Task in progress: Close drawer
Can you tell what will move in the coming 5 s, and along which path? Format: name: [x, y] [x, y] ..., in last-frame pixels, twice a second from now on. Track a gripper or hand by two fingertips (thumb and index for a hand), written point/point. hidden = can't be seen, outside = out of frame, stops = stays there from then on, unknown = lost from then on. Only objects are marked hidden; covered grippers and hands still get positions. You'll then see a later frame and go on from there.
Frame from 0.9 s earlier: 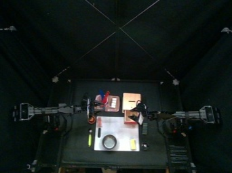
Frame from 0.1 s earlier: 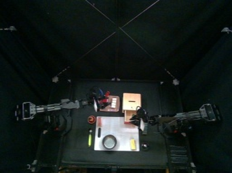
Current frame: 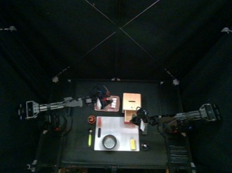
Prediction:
wooden drawer with red front: [131, 116] [131, 116] [131, 116] [131, 116] [131, 116] [131, 114] [131, 110] [132, 106] stops
human hand: outside outside outside [100, 170]/[104, 159] [100, 171]/[105, 161] [100, 172]/[105, 162] [100, 172]/[105, 163] [100, 172]/[104, 164] [100, 171]/[104, 162] [95, 172]/[100, 167] outside
robot's left gripper: [109, 96]/[112, 103] [119, 88]/[122, 93] [128, 87]/[129, 91] [129, 86]/[131, 89] [129, 87]/[131, 91] [129, 88]/[130, 92] [128, 90]/[130, 93] [128, 90]/[130, 93] [128, 90]/[130, 93] [128, 88]/[129, 91] [123, 94]/[124, 98]
robot's right gripper: [130, 123]/[131, 121] [132, 125]/[132, 125] [132, 129]/[132, 128] [131, 130]/[131, 130] [131, 131]/[131, 130] [131, 128]/[131, 127] [130, 121]/[130, 120] [131, 113]/[132, 113] [128, 115]/[129, 115] [126, 118]/[126, 118] [132, 119]/[132, 118]

